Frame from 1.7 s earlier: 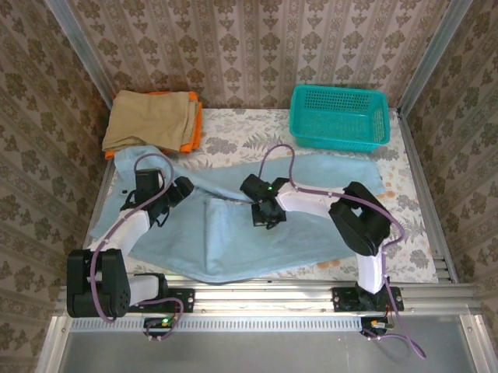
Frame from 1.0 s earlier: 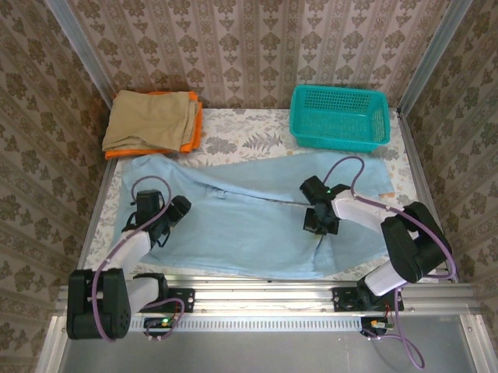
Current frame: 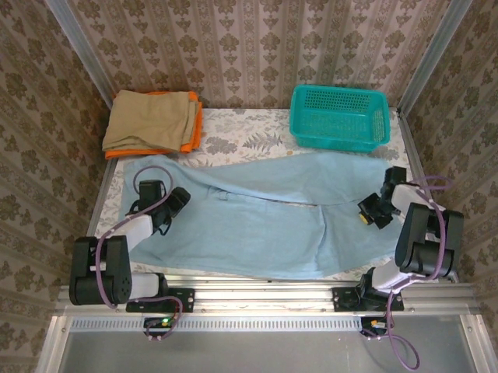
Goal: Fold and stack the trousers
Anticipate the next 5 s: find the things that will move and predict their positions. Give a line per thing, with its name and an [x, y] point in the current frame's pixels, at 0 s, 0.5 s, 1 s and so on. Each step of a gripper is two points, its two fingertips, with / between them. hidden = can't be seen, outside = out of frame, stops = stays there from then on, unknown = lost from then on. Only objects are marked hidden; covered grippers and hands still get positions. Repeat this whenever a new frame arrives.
teal plastic basket: [339, 117] [339, 117] [339, 117] [339, 117] [339, 117] [350, 116] [366, 115] [373, 114] stops
robot's left gripper: [174, 209]/[186, 195] [167, 214]/[176, 200] [160, 222]/[171, 206] [158, 172]/[172, 157] [183, 187]/[198, 175] [174, 184]/[189, 172] [176, 185]/[191, 173] [201, 204]/[217, 195] [204, 222]/[213, 217] [196, 238]/[197, 238] [194, 183]/[206, 176]
robot's right gripper: [363, 218]/[364, 218] [386, 228]/[386, 228] [342, 185]/[342, 185] [330, 164]/[331, 164] [304, 160]/[305, 160] [284, 129]/[288, 130] [317, 128]/[321, 130] [288, 169]/[291, 169] [275, 216]/[276, 216] [279, 233]/[280, 233] [304, 159]/[317, 161]

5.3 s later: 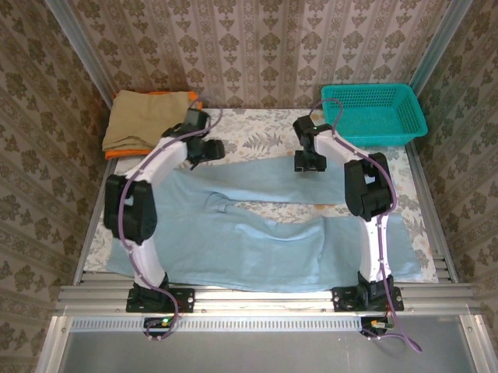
robot's left gripper: [203, 157]/[220, 154] [224, 173]/[235, 175] [233, 167]/[234, 167] [233, 152]/[234, 152] [223, 138]/[245, 146] [172, 193]/[197, 189] [159, 214]/[179, 201] [158, 212]/[178, 199] [157, 213]/[176, 198] [152, 214]/[169, 199] [150, 211]/[167, 195]
robot's right gripper: [303, 169]/[316, 169] [305, 176]/[318, 176] [304, 174]/[317, 175] [309, 171]/[321, 173] [316, 175]/[330, 178] [346, 184]/[354, 194] [343, 187]/[346, 191] [342, 187]/[348, 195] [341, 195]/[341, 196] [350, 180]/[350, 180] [360, 157]/[360, 158]

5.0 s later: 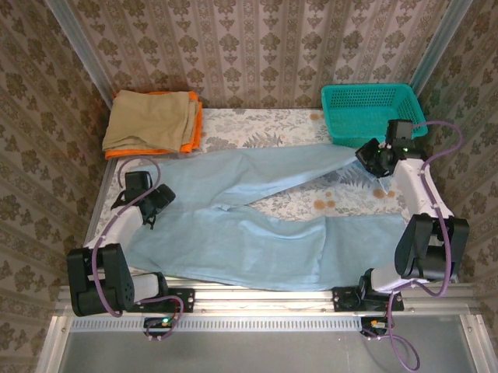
robot's left gripper: [150, 211]/[168, 195] [152, 211]/[169, 195] [165, 200]/[180, 186] [147, 203]/[155, 184] [144, 203]/[153, 183] [185, 179]/[202, 166] [188, 198]/[203, 186] [183, 203]/[196, 191] stops
robot's right gripper: [360, 157]/[360, 158] [359, 183]/[366, 192] [371, 177]/[371, 178] [376, 178]/[378, 181] [360, 163]/[362, 166] [357, 181]/[357, 181] [365, 203]/[366, 204] [361, 193]/[365, 198] [324, 165]/[337, 167] [336, 172]/[337, 172] [335, 171]/[350, 170]

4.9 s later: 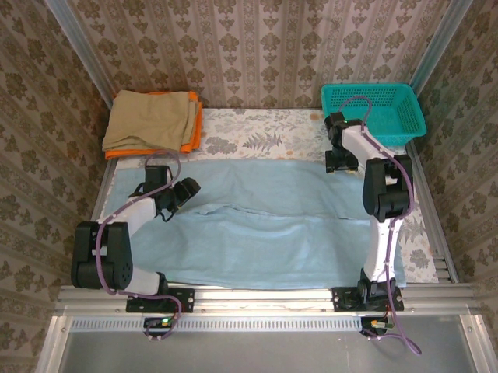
light blue trousers: [254, 225] [254, 225] [244, 232] [240, 235] [241, 234] [241, 232] [243, 229] [245, 226] stops
robot's right gripper: [335, 171]/[349, 170] [343, 174]/[343, 174] [323, 226]/[327, 225] [296, 222]/[305, 221] [334, 190]/[349, 193] [343, 201]/[344, 201] [358, 157]/[358, 157] [387, 170]/[401, 180] [364, 171]/[376, 178] [358, 159]/[371, 164] [360, 164]/[371, 168]

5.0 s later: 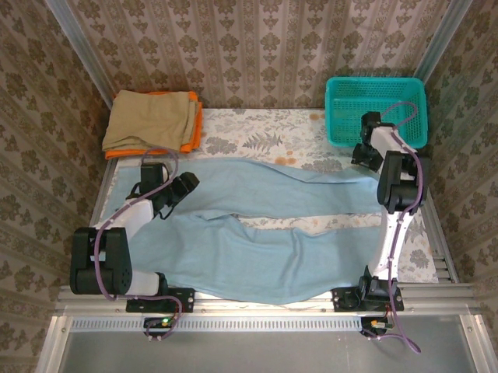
light blue trousers: [245, 226] [245, 225] [246, 224] [247, 223] [247, 223] [247, 221] [247, 218] [247, 215] [248, 212] [249, 210] [251, 207]
robot's left gripper: [184, 191]/[196, 181] [185, 191]/[197, 180] [185, 190]/[197, 180] [186, 188]/[198, 177] [186, 183]/[198, 172] [192, 191]/[205, 181] [193, 182]/[203, 170] [187, 176]/[200, 162] [210, 215]/[226, 207] [219, 216]/[234, 208] [214, 205]/[230, 197]
robot's right gripper: [360, 165]/[371, 169] [358, 162]/[372, 167] [363, 161]/[363, 162] [371, 153]/[372, 153] [370, 155]/[381, 162] [340, 195]/[344, 197] [347, 176]/[350, 178] [348, 172]/[356, 177] [341, 239]/[342, 239] [343, 229]/[343, 229] [348, 210]/[349, 210]

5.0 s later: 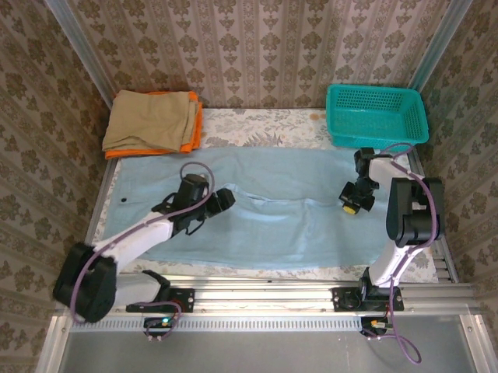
robot's left gripper: [214, 206]/[231, 198] [117, 220]/[128, 196] [107, 259]/[113, 234] [102, 252]/[105, 238] [104, 256]/[106, 243] [107, 238]/[107, 238] [112, 221]/[112, 221] [111, 214]/[111, 213] [111, 213]/[111, 212] [111, 211]/[111, 210] [112, 208]/[112, 208]
robot's right gripper: [348, 210]/[349, 210] [323, 192]/[327, 193] [316, 194]/[320, 195] [316, 194]/[320, 196] [316, 192]/[321, 194] [351, 205]/[357, 212] [368, 237]/[374, 245] [349, 259]/[356, 268] [344, 264]/[352, 273] [336, 252]/[344, 261] [314, 251]/[323, 262]

